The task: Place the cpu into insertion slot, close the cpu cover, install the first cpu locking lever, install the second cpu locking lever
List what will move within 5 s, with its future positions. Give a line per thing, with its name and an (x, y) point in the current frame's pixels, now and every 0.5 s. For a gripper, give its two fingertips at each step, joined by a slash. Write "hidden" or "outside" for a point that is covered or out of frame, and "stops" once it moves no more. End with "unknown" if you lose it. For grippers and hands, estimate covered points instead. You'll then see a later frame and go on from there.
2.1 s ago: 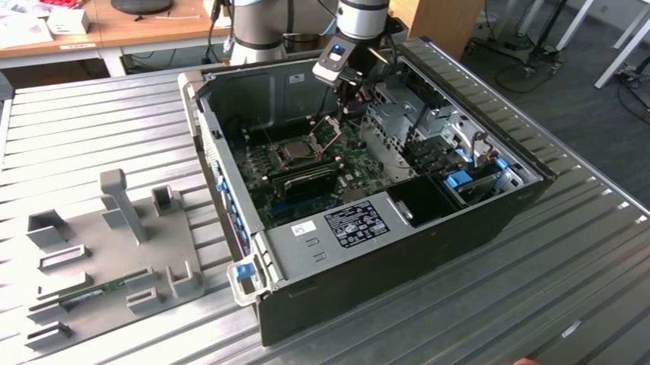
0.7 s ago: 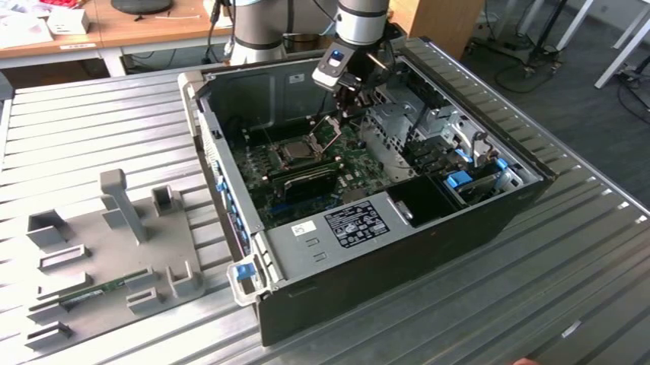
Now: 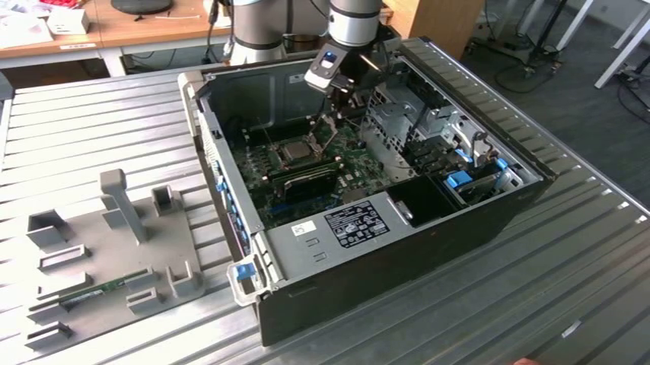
metal CPU socket cover: (323, 133) (319, 132) (308, 139) (298, 148) stops
black robot gripper: (334, 121)/(338, 124) (327, 122)/(331, 125) (318, 125)/(322, 128) (311, 126)/(315, 129) (305, 127)/(309, 131) stops

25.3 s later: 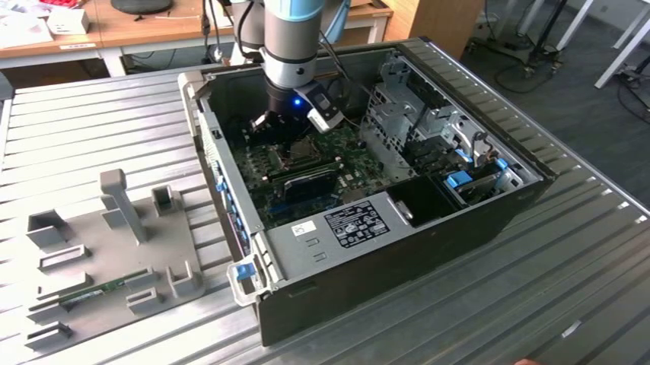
black robot gripper: (283, 159)/(288, 157) (283, 158)/(288, 156) (283, 158)/(288, 156) (283, 157)/(288, 155) (283, 156)/(288, 154) (283, 153)/(288, 150) (284, 150)/(289, 148) (285, 149)/(290, 147) (289, 148)/(295, 146) (294, 147)/(299, 145) (298, 146)/(303, 144)

